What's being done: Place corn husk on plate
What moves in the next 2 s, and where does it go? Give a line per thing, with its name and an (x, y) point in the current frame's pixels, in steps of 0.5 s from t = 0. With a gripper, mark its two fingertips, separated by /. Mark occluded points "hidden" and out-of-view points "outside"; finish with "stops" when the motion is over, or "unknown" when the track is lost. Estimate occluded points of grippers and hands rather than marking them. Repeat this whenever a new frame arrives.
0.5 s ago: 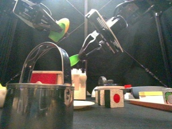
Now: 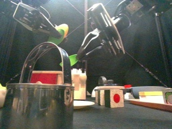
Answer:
green corn husk: (69, 61) (71, 69) (73, 78) (75, 86) (76, 99)
robot's left gripper: (67, 36)/(59, 32) (66, 39)/(58, 34) (65, 41)/(58, 36) stops
robot's right gripper: (80, 55)/(81, 56) (85, 74)/(86, 75) (84, 78)/(86, 79) (84, 77)/(85, 79) (80, 72)/(89, 83)

